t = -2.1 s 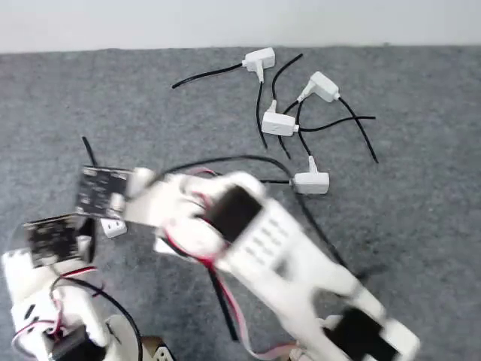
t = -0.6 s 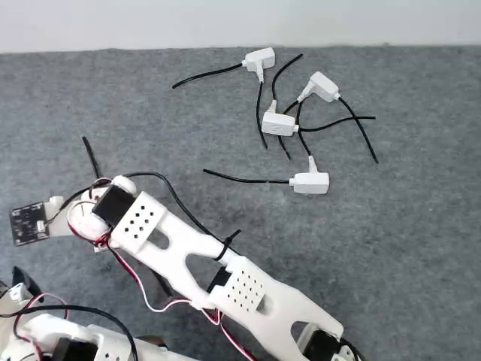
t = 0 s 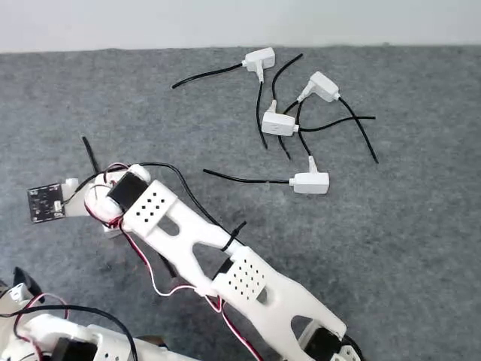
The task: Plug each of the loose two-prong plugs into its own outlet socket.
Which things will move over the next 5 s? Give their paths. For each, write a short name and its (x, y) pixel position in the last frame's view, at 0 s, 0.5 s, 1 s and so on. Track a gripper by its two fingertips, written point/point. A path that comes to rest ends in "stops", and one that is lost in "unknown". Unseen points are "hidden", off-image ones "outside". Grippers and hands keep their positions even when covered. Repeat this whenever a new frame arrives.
white two-prong plug with black cord: (134, 221) (131, 230) (128, 232) (128, 232) (129, 232) (130, 233) (135, 224) (170, 202) (251, 222) (304, 266) (309, 272)
left gripper: (8, 275)/(17, 267) (9, 275)/(17, 268) (9, 275)/(18, 268) (9, 275)/(18, 268) (9, 275)/(18, 268) (9, 275)/(18, 268) (25, 262)/(36, 255) (45, 227)/(67, 220) (52, 207)/(88, 197) (74, 213)/(111, 206) (85, 219)/(119, 216)
right gripper: (119, 223)/(129, 212) (116, 230)/(125, 220) (113, 232)/(123, 222) (113, 232)/(123, 221) (114, 232)/(123, 222) (115, 234)/(125, 223) (122, 224)/(132, 214) (159, 198)/(172, 189) (237, 214)/(249, 205) (286, 261)/(298, 249) (292, 268)/(304, 256)

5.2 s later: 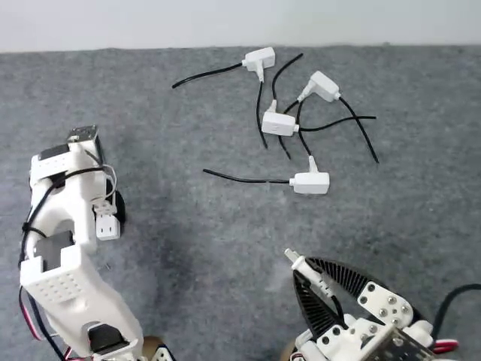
white outlet socket with black cord: (107, 220) (135, 218) (200, 225) (238, 242) stops
white two-prong plug with black cord: (310, 275) (310, 275) (310, 275) (311, 277) (310, 269) (300, 211) (274, 209) (253, 226) (241, 241) (241, 245) (242, 248)
left gripper: (89, 221)/(123, 220) (124, 215)/(149, 218) (192, 218)/(213, 230) (229, 231)/(254, 253) (217, 212)/(257, 239) (170, 133)/(218, 146) (102, 154)/(146, 154) (75, 185)/(108, 182) (72, 202)/(96, 198) (77, 206)/(99, 201) (78, 208)/(100, 203)
right gripper: (294, 271)/(307, 259) (294, 271)/(307, 259) (294, 271)/(307, 259) (295, 273)/(307, 261) (294, 264)/(307, 254) (282, 202)/(297, 194) (261, 197)/(276, 196) (246, 217)/(259, 223) (236, 233)/(249, 241) (235, 239)/(249, 243) (235, 243)/(250, 243)

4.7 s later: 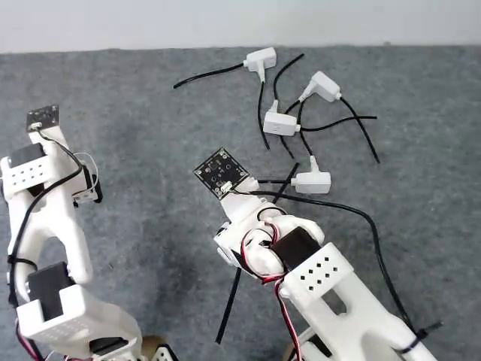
white outlet socket with black cord: (238, 245) (238, 245) (238, 245) (238, 245) (238, 245) (235, 246) (230, 242) (225, 238) (222, 236) (240, 231) (263, 216)
white two-prong plug with black cord: (243, 245) (242, 248) (242, 243) (241, 241) (237, 245) (237, 247) (230, 241) (222, 236) (217, 235) (237, 239) (270, 236)
right gripper: (236, 240)/(251, 241) (234, 243)/(250, 243) (234, 240)/(249, 240) (234, 238)/(249, 238) (230, 242)/(245, 242) (229, 244)/(244, 244) (222, 239)/(237, 238) (216, 234)/(231, 233) (212, 230)/(227, 234) (233, 231)/(245, 239) (260, 235)/(274, 229)

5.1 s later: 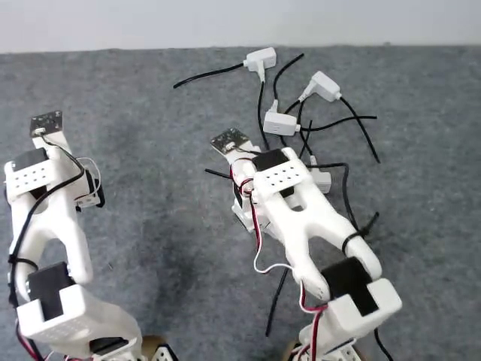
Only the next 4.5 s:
left gripper: (79, 210)/(101, 206) (70, 185)/(95, 181) (72, 187)/(95, 183) (87, 216)/(107, 214) (101, 227)/(119, 225) (108, 237)/(126, 237) (113, 250)/(130, 250) stops
right gripper: (265, 235)/(280, 226) (278, 195)/(322, 179) (299, 201)/(363, 178) (325, 236)/(389, 215) (334, 216)/(391, 207) (330, 237)/(374, 231) (339, 266)/(362, 264) (347, 269)/(365, 269) stops

